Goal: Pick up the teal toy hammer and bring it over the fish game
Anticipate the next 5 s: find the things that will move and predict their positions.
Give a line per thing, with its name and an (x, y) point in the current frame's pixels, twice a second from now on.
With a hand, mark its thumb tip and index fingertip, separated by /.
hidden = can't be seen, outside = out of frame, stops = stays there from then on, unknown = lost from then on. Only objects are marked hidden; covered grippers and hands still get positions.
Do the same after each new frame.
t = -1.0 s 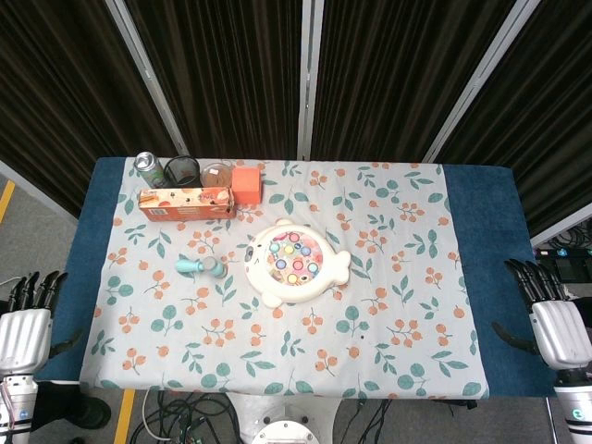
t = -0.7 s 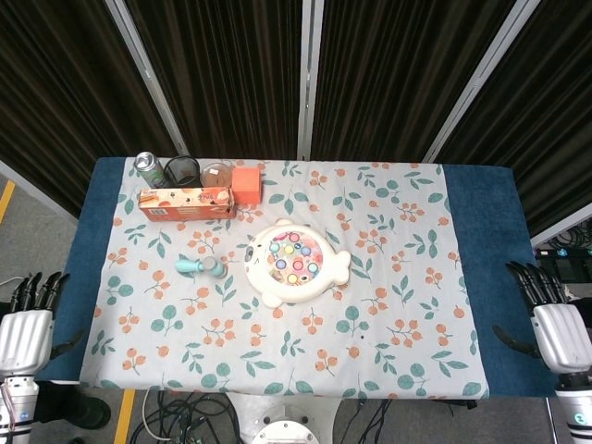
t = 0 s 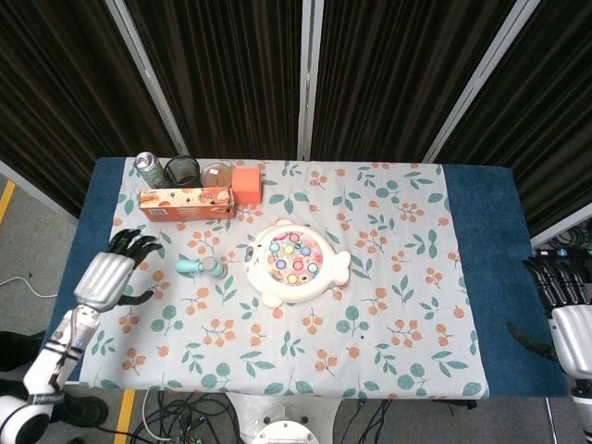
teal toy hammer: (203, 266) (203, 266) (203, 266) (203, 266) (203, 266) (204, 266) (207, 265) (225, 249) (254, 240) (260, 239) (262, 241)
left robot hand: (153, 291)/(162, 246) (195, 277)/(202, 251) (205, 277)/(209, 256) (205, 275)/(208, 256) (207, 275)/(209, 256) (210, 274)/(212, 255) (213, 271)/(213, 254) (228, 255)/(228, 240) (256, 243)/(259, 228) (264, 243)/(266, 229) (266, 246)/(270, 231)
right robot hand: (508, 322)/(523, 260) (512, 317)/(528, 255) (511, 316)/(525, 254) (508, 315)/(523, 253) (508, 315)/(522, 253) (508, 317)/(523, 253) (510, 316)/(525, 254) (513, 320)/(530, 258) (515, 323)/(534, 262) (518, 324)/(536, 263) (520, 324)/(539, 264)

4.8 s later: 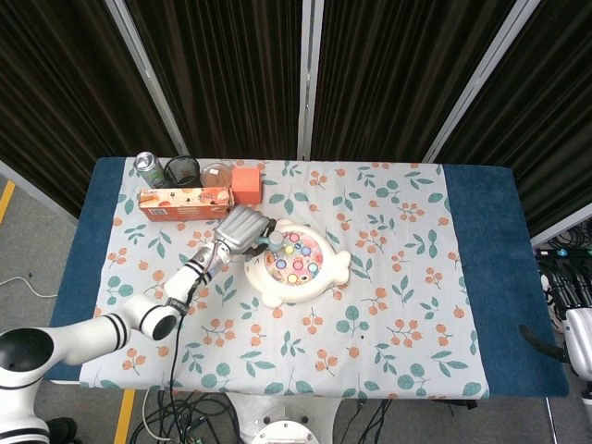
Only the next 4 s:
teal toy hammer: (263, 241) (261, 241) (250, 241) (225, 249) (209, 264) (208, 269) (208, 265) stops
left robot hand: (266, 246)/(270, 231) (265, 246)/(269, 231) (255, 246)/(256, 231) (229, 255)/(228, 239) (213, 271)/(214, 255) (210, 277)/(215, 260) (212, 273)/(216, 255) (216, 272)/(223, 249) (176, 261)/(180, 221)

